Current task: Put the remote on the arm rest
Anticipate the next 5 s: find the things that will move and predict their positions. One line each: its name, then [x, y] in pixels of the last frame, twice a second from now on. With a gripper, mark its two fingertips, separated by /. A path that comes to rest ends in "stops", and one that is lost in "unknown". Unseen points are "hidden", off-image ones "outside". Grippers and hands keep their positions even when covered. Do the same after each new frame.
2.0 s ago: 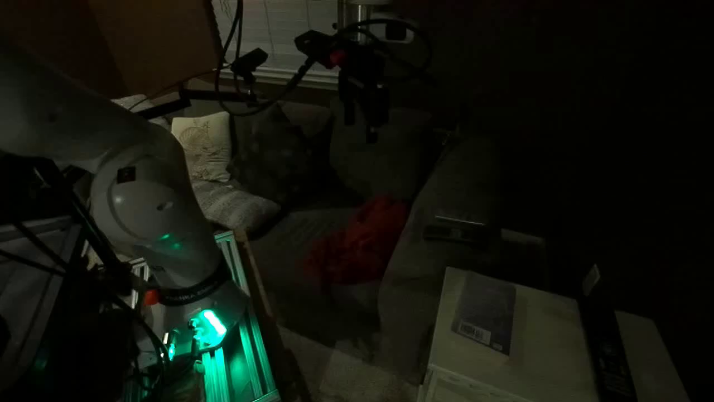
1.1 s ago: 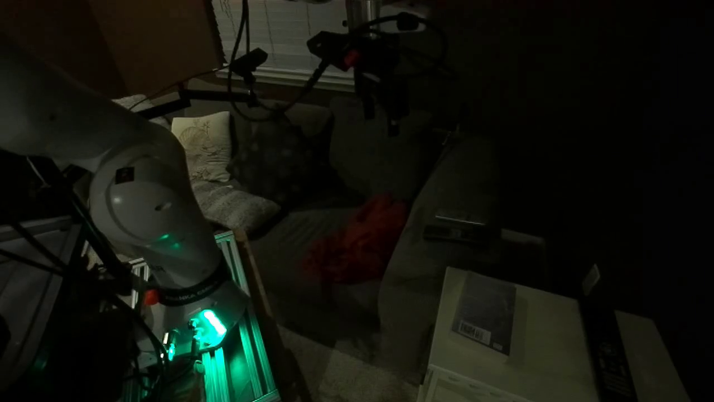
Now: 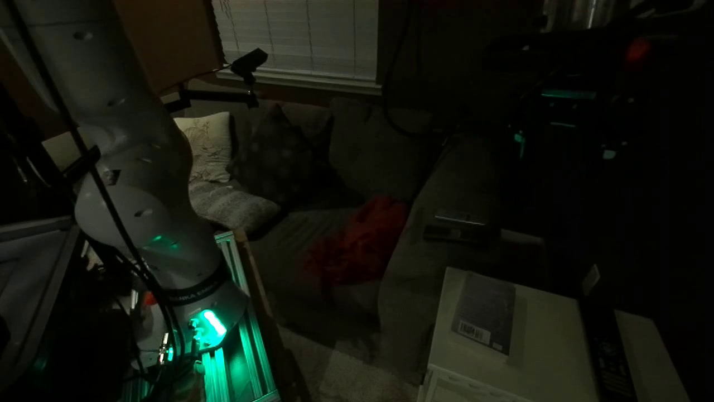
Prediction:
long black remote: [607, 354] [607, 354] [607, 354] [607, 354] [607, 354] [607, 354] [607, 354] [607, 354] [607, 354] [602, 346] [578, 307]
gripper: [595, 173]/[529, 158] [610, 174]/[542, 159] [645, 220]/[570, 195] [686, 304]/[612, 272] [700, 320]/[626, 286] [637, 360]/[576, 328] [640, 361]/[581, 339] [646, 355]/[586, 337] [633, 370]/[577, 351] [624, 369]/[588, 357] [615, 356]/[581, 343]

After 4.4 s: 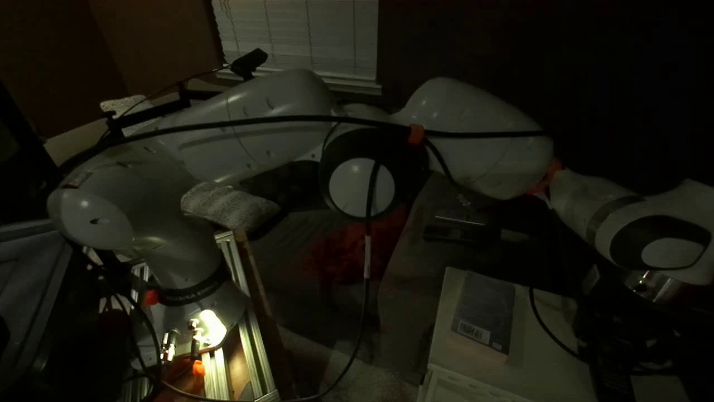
long black remote: [607, 354] [583, 315] [559, 276] [539, 254] [506, 238] [479, 221] [467, 212] [466, 210] [462, 205] [458, 197] [454, 189]
gripper: [624, 370]/[583, 356] [620, 363]/[585, 350] [581, 291]/[552, 282] [537, 255]/[514, 249] [516, 245]/[495, 236] [480, 216]/[464, 204] [475, 212]/[462, 198] [473, 213]/[460, 199] [471, 207]/[461, 192] [455, 200]/[451, 187] [444, 191]/[444, 177]

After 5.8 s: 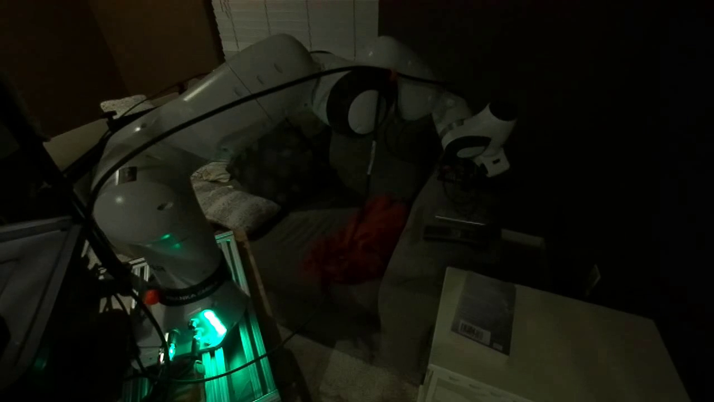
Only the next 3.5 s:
gripper: [463, 189]/[467, 176] [455, 200]/[459, 189] [455, 200]/[458, 189] [461, 207]/[464, 196] [463, 208]/[465, 198] [462, 211]/[464, 200] [465, 210]/[469, 194] [465, 195]/[468, 179]

